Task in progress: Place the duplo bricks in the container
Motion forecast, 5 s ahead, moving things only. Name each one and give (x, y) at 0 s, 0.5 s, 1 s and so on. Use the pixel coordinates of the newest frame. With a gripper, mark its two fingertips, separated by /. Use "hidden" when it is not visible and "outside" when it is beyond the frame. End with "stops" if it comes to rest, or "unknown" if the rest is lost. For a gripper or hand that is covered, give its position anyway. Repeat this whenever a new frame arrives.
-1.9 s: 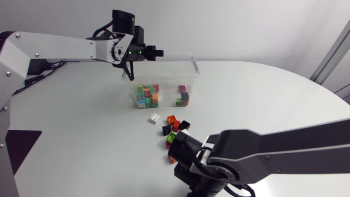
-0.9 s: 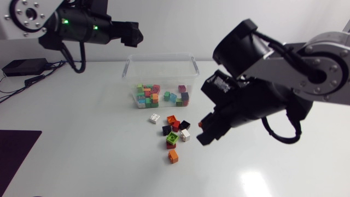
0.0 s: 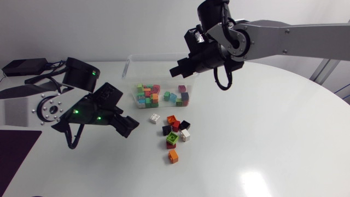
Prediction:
orange brick: hidden (176, 61) (174, 72) (173, 82) (172, 88) stops
white brick: (154, 118) (154, 118) (154, 118) (154, 118) (154, 118) (151, 111) (137, 94) (131, 66) (139, 50) (146, 47) (152, 56)
robot's left gripper: (123, 114)/(139, 128) (134, 122)/(149, 135) (140, 122)/(154, 134) (147, 116)/(161, 126) (152, 119)/(158, 124) (148, 114)/(154, 117) (134, 97)/(140, 100) (129, 71)/(136, 75) (133, 50)/(141, 53) (147, 48)/(153, 51) (144, 53)/(152, 55)
robot's right gripper: (179, 74)/(186, 72) (170, 60)/(176, 58) (166, 61)/(183, 55) (186, 99)/(206, 89) (191, 130)/(211, 118) (186, 151)/(204, 140) (180, 145)/(192, 137) (182, 141)/(188, 138) (189, 132)/(194, 129) (195, 108)/(200, 105) (189, 80)/(195, 78)

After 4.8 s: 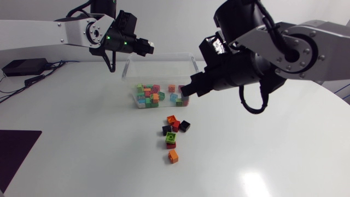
white brick: (149, 47) (155, 71) (161, 95) (162, 100) (162, 101) (162, 101) (162, 101) (162, 101) hidden hidden (162, 101)
orange brick: (173, 156) (173, 156) (173, 156) (173, 156) (173, 156) (173, 156) (173, 156) (173, 156) (173, 156) (168, 147) (159, 134)
robot's left gripper: (146, 50)/(152, 52) (138, 55)/(154, 60) (114, 43)/(136, 53) (113, 87)/(131, 103) (119, 105)/(135, 125) (138, 122)/(151, 143) (155, 142)/(164, 165) (167, 143)/(175, 165) (168, 150)/(174, 166) (168, 154)/(171, 161) (157, 136)/(161, 142)
robot's right gripper: (191, 91)/(197, 88) (183, 64)/(190, 62) (173, 50)/(179, 48) (165, 53)/(171, 52) (163, 59)/(171, 57) (175, 57)/(195, 53) (211, 72)/(233, 68) (231, 100)/(252, 95) (234, 107)/(254, 101) (202, 139)/(216, 124) (186, 154)/(192, 131)

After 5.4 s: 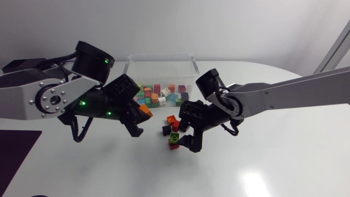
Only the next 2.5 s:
orange brick: (145, 112) (137, 86) (138, 70) (142, 68) (149, 79) (156, 90)
lime green brick: (174, 138) (174, 138) (173, 131) (174, 113) (176, 86) (178, 60)
robot's left gripper: (144, 115)/(149, 121) (137, 89)/(143, 94) (137, 73)/(143, 78) (141, 65)/(148, 68) (139, 60)/(152, 65) (123, 47)/(144, 55)
robot's right gripper: (177, 148)/(181, 127) (175, 148)/(177, 133) (174, 143)/(176, 136) (180, 127)/(181, 118) (182, 109)/(185, 101) (178, 69)/(183, 63)

